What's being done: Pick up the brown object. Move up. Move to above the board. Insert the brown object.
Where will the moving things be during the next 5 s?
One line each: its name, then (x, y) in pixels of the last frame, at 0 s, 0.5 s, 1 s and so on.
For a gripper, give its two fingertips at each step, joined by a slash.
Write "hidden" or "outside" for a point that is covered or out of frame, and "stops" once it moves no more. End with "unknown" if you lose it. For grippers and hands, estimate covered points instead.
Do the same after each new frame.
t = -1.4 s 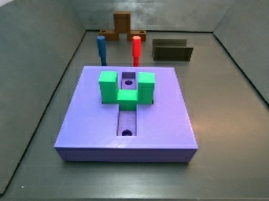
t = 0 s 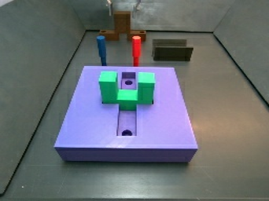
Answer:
brown T-shaped block with two holes: (123, 27) (123, 27) (123, 27) (124, 27) (124, 27) (123, 27) (122, 20) hidden hidden hidden hidden
gripper: (133, 17)/(111, 14) (135, 21)/(114, 19) (135, 23)/(113, 21) (129, 21)/(119, 20) (129, 22)/(119, 21) (128, 22)/(118, 21) (127, 14)/(117, 13) outside outside outside outside

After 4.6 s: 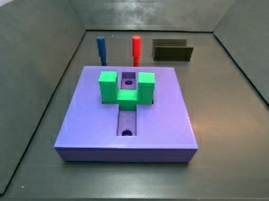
brown T-shaped block with two holes: hidden hidden hidden (137, 4) (136, 16) (133, 29) (132, 48) (131, 66) (127, 76) (127, 85) (127, 89)
gripper: outside outside outside outside outside outside (127, 29)/(124, 19) (128, 44)/(128, 33) (126, 56)/(127, 45) (128, 67)/(130, 56) (127, 71)/(129, 60)

